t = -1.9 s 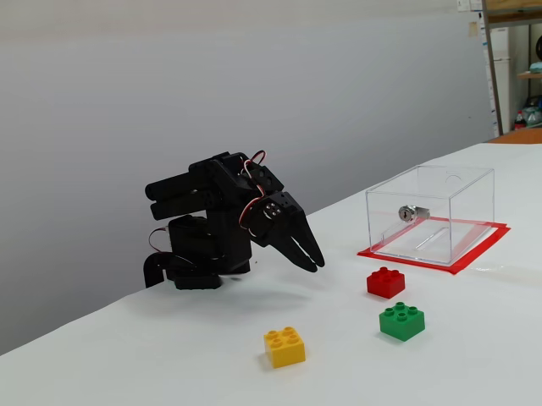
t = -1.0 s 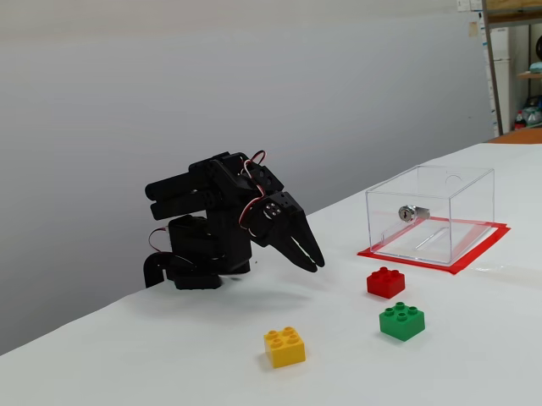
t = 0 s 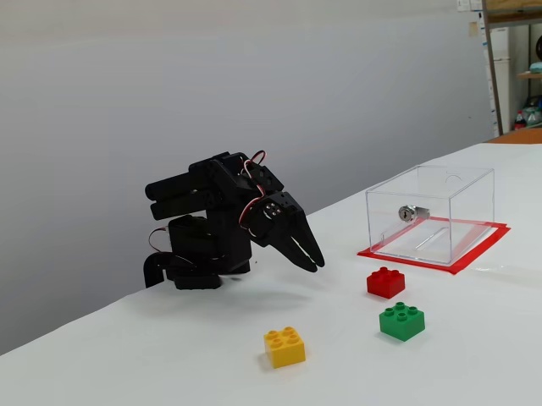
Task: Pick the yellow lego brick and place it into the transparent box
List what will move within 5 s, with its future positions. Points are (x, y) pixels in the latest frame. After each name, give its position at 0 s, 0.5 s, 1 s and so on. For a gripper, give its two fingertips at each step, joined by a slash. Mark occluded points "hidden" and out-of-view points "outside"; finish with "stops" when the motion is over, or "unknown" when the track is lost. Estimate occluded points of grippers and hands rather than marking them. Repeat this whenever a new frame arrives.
gripper: (315, 280)/(312, 282) (315, 280)/(312, 282) (315, 280)/(312, 282) (318, 269)/(314, 271) (318, 223)/(314, 225) (296, 213)/(289, 214) (259, 258)/(233, 264) (266, 261)/(221, 271) (273, 268)/(226, 280) (289, 297)/(243, 310) (296, 320)/(252, 333)

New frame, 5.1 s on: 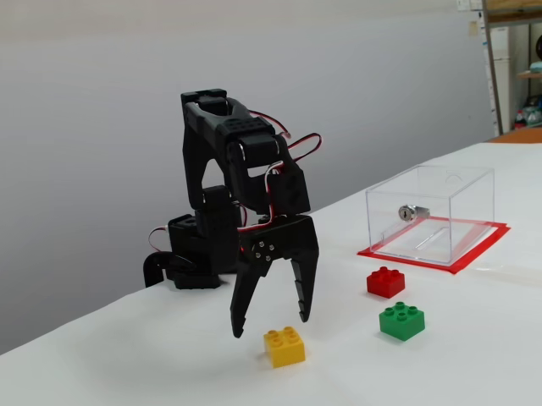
yellow lego brick: (285, 347) (285, 347) (285, 347) (291, 346) (296, 335) (300, 324) (310, 302) (342, 232) (368, 173) (396, 144) (405, 129)
gripper: (297, 324)/(254, 338) (301, 340)/(258, 354) (301, 341)/(258, 355) (301, 341)/(280, 348) (301, 341)/(280, 348) (304, 337)/(283, 344) (324, 299)/(304, 306) (349, 235)/(330, 242) (374, 170)/(360, 176) (401, 143)/(396, 148) (402, 129)/(404, 132)

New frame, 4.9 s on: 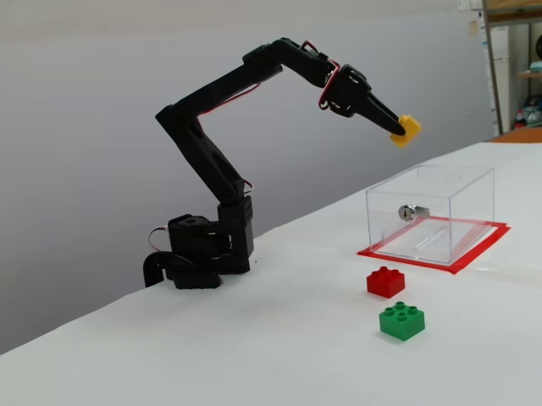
yellow lego brick: (405, 130) (407, 125) (419, 128) (431, 130) (431, 130) (430, 164) (425, 218) (418, 225) stops
gripper: (403, 130)/(404, 134) (402, 125)/(407, 128) (423, 123)/(430, 125) (425, 128)/(432, 130) (425, 128)/(432, 130) (425, 128)/(432, 130) (424, 127)/(441, 132) (425, 128)/(436, 131) (428, 128)/(431, 129) (402, 141)/(402, 141) (361, 170)/(361, 170)

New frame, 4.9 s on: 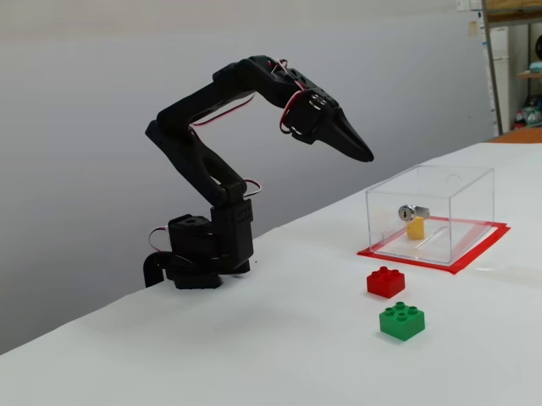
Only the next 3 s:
gripper: (370, 163)/(370, 163) (329, 212)/(329, 212) (310, 258)/(310, 258) (310, 273)/(310, 273) (314, 279)/(314, 279) stops

